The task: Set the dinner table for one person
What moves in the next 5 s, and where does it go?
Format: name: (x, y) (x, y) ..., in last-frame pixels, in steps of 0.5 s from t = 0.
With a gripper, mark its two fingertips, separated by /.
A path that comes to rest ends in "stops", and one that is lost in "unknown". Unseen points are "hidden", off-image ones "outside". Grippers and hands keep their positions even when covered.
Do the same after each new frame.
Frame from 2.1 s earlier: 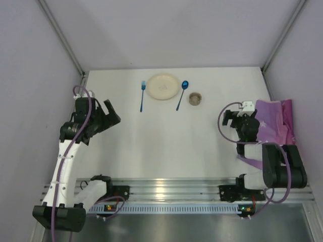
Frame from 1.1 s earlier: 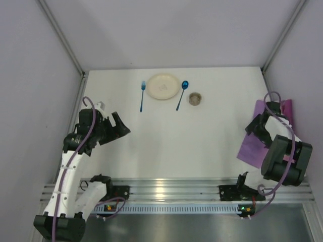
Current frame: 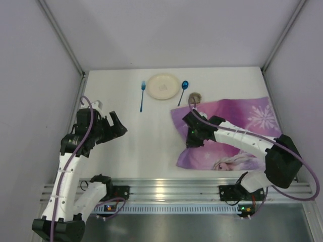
purple printed placemat: (227, 135) (193, 145) (180, 144) (180, 144) (180, 144) (181, 140) stops
small beige cup: (195, 99) (195, 99) (195, 99) (195, 99) (195, 99) (194, 98) (194, 97) (194, 97) (194, 96) (202, 99) (219, 120)
robot's left gripper: (111, 136)/(126, 130) (109, 137)/(125, 130) (110, 133)/(126, 127) (139, 132)/(154, 128) (140, 133)/(154, 127) (132, 130)/(147, 124) (125, 117)/(142, 112) (119, 113)/(135, 107) (122, 111)/(137, 105) (134, 91)/(147, 85) (144, 98)/(157, 93)
robot's right gripper: (188, 146)/(188, 146) (146, 143)/(147, 144) (153, 152)/(172, 151) (213, 134)/(230, 141) (210, 124)/(226, 129) (206, 116)/(221, 121) (194, 90)/(207, 97) (198, 94)/(205, 97) (199, 98)/(199, 98) (209, 96)/(210, 96) (227, 126)/(227, 126)

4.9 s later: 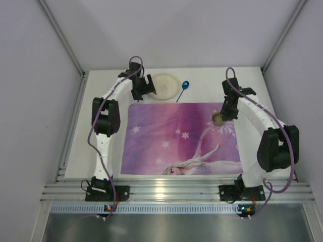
cream plate: (163, 86) (163, 86) (164, 86) (169, 84) (179, 103) (176, 140) (175, 144) stops
blue spoon: (181, 93) (181, 93) (181, 93) (181, 93) (181, 93) (181, 93) (181, 93) (182, 93) (187, 92) (200, 91) (209, 97)
small beige cup: (218, 119) (220, 125) (218, 121) (218, 120) (218, 120) (218, 120) hidden hidden hidden (218, 120) (218, 120)
robot's left gripper: (143, 99)/(155, 93) (145, 96)/(157, 90) (149, 94)/(156, 90) (154, 89)/(154, 89) (161, 99)/(161, 99) (156, 139)/(164, 139) (151, 138)/(166, 139) (148, 139)/(163, 140) (145, 139)/(161, 140) (147, 134)/(163, 135) (148, 116)/(164, 116)
robot's right gripper: (226, 120)/(226, 120) (228, 127)/(228, 127) (221, 121)/(228, 124) (220, 106)/(237, 114) (213, 82)/(229, 90) (177, 80)/(192, 85) (173, 93)/(183, 95) (179, 94)/(182, 94) (187, 96)/(187, 96) (200, 79)/(201, 79) (210, 101)/(211, 101)

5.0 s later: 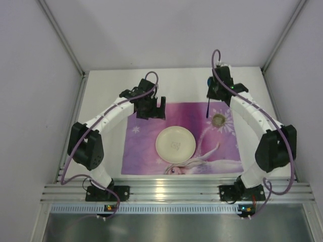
blue fork: hidden (141, 94) (141, 94) (141, 94) (140, 94) (139, 88) (134, 101) (147, 139) (146, 151) stops
blue spoon: (209, 95) (209, 127) (206, 138) stops
robot's left gripper: (148, 118)/(164, 118) (133, 100)/(149, 97) (133, 95)/(148, 92) (135, 91)/(148, 90) (140, 92)/(141, 92) (140, 89)/(140, 89) (134, 98)/(134, 98) (149, 135)/(149, 135) (140, 146)/(155, 144) (142, 114)/(158, 115) (133, 106)/(148, 110)
robot's right gripper: (210, 95)/(210, 95) (210, 133)/(210, 134) (206, 135)/(206, 135) (203, 131)/(214, 131) (204, 124)/(215, 125) (201, 118)/(218, 118) (198, 107)/(217, 107) (201, 115)/(220, 115) (204, 122)/(223, 123) (204, 122)/(223, 123) (206, 121)/(225, 122)

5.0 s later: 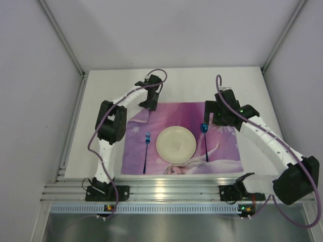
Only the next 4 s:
small beige cup: (218, 120) (212, 117) stops
robot's left gripper: (133, 106)/(147, 110) (110, 91)/(125, 93) (109, 103)/(126, 101) (99, 129)/(116, 124) (105, 120)/(121, 118) (106, 118)/(122, 116) stops
robot's right gripper: (206, 121)/(225, 122) (205, 122)/(224, 123) (206, 113)/(224, 115) (222, 122)/(240, 126) (224, 122)/(243, 125) (221, 126)/(239, 127) (226, 113)/(244, 113) stops

